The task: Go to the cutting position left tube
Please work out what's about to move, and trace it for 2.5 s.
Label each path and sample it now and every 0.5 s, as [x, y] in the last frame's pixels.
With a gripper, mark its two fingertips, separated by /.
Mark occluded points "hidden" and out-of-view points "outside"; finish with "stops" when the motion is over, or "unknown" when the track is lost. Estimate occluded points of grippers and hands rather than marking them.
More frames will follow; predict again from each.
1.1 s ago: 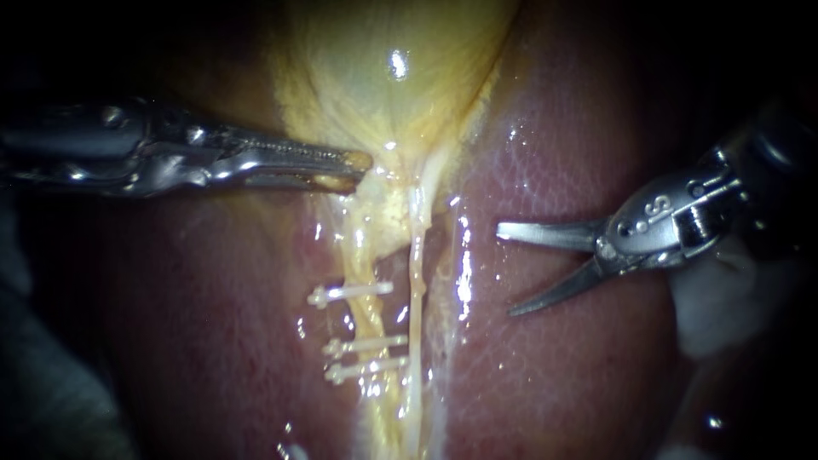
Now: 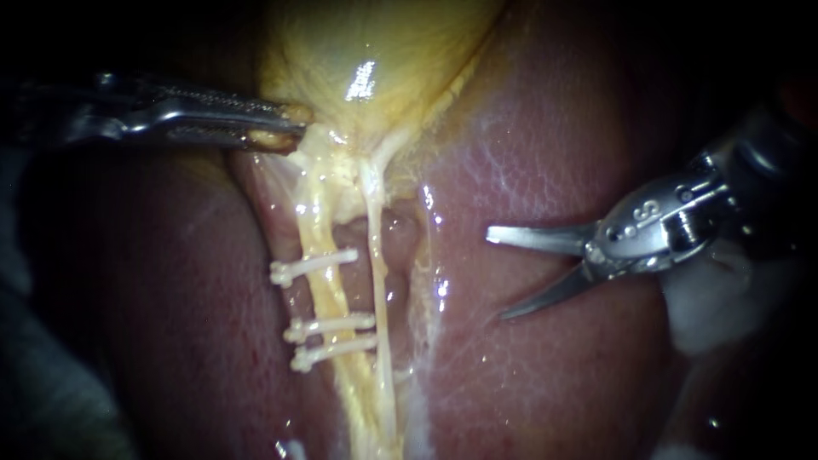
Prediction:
right gripper: [487, 234]/[500, 318] [411, 263]/[424, 346] [366, 272]/[371, 348] [346, 268]/[352, 336] [307, 277]/[316, 341] [272, 286]/[284, 349]

